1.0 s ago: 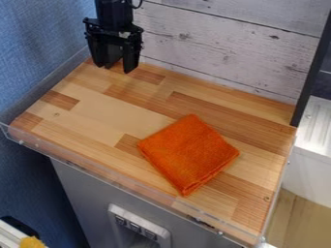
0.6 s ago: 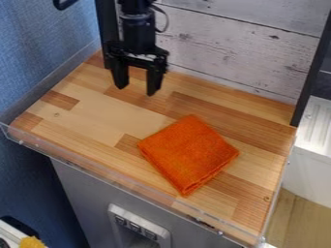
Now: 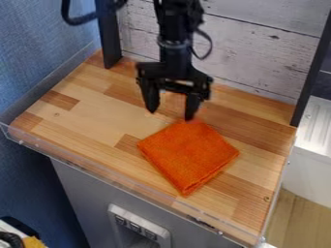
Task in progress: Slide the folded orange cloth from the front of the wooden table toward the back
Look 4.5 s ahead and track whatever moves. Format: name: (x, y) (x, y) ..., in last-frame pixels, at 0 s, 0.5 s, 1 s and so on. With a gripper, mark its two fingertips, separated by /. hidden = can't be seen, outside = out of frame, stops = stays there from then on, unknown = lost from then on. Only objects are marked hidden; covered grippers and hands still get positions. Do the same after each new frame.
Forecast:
folded orange cloth: (188, 153) (188, 153) (188, 153) (188, 154) (187, 154) (173, 132) (162, 113) (161, 104) stops
black robot gripper: (152, 112)/(188, 120) (174, 133)/(213, 141) (188, 154)/(207, 158) (190, 164)/(198, 165) (187, 173)/(194, 174) (171, 149)/(177, 150) (159, 128)/(164, 129) (151, 111)/(161, 114) (141, 86)/(164, 92) (136, 61)/(163, 68)

